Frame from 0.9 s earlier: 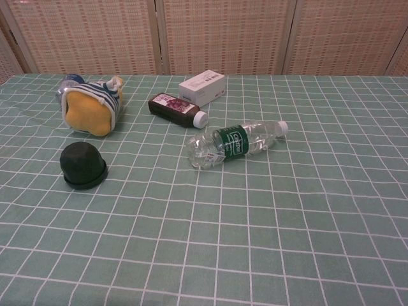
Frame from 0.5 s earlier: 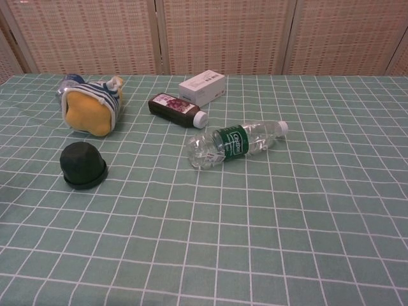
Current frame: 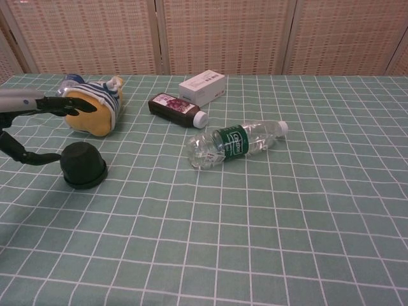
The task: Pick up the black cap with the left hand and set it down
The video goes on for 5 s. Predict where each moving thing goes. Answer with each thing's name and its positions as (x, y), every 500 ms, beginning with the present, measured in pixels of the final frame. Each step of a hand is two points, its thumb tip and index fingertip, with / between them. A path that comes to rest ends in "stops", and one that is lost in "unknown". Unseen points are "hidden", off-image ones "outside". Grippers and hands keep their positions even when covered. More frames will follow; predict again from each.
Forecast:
black cap-shaped dice cup: (82, 163) (82, 163) (83, 163) (84, 163) (82, 164) (80, 163) (71, 166) (80, 142) (88, 100) (76, 55) (74, 125)
round black dice tray: (85, 173) (85, 173) (86, 173) (87, 173) (86, 175) (84, 174) (75, 178) (89, 152) (103, 109) (98, 57) (87, 136)
left robot hand: (61, 157)/(96, 110) (70, 169)/(105, 131) (73, 178)/(105, 143) (77, 179)/(109, 146) (75, 177)/(104, 148) (74, 178)/(100, 154) (62, 183)/(91, 157) (74, 157)/(97, 129) (84, 111)/(97, 84) (72, 58)/(80, 43) (65, 139)/(94, 109)

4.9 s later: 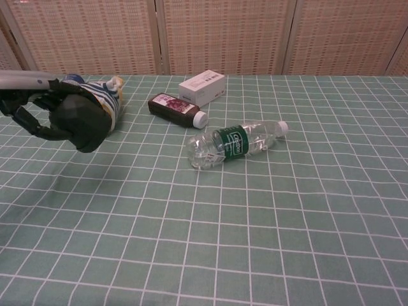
black cap-shaped dice cup: (80, 121) (54, 142) (48, 157) (59, 161) (63, 162) (64, 162) (64, 162) (66, 160) (51, 145) (35, 145) (30, 151)
round black dice tray: (93, 132) (62, 152) (53, 168) (63, 171) (68, 172) (68, 172) (68, 172) (70, 171) (79, 161) stops
small white die: hidden hidden hidden hidden hidden hidden hidden hidden (71, 157) (77, 153) (80, 150)
left robot hand: (70, 135)/(98, 104) (44, 156)/(75, 128) (38, 171)/(69, 145) (48, 174)/(84, 141) (51, 177)/(91, 140) (52, 180)/(90, 145) (53, 174)/(91, 137) (54, 170)/(85, 142) (38, 154)/(66, 129) (22, 152)/(49, 129) (11, 155)/(43, 125)

